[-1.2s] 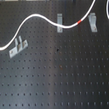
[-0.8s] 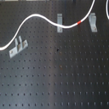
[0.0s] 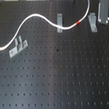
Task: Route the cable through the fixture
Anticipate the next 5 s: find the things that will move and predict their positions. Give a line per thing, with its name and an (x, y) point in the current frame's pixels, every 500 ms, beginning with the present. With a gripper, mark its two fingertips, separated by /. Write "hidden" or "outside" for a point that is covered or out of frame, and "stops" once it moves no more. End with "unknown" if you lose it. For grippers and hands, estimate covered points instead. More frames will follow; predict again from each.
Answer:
white cable with red band: (57, 26) (58, 26) (59, 27) (59, 26) (60, 26) (60, 26) stops
robot gripper: outside outside (84, 4)/(86, 3) (83, 11)/(85, 9) (81, 13)/(83, 12) (80, 14)/(82, 12) (81, 13)/(83, 12) (82, 13)/(84, 12) (81, 14)/(83, 13) stops

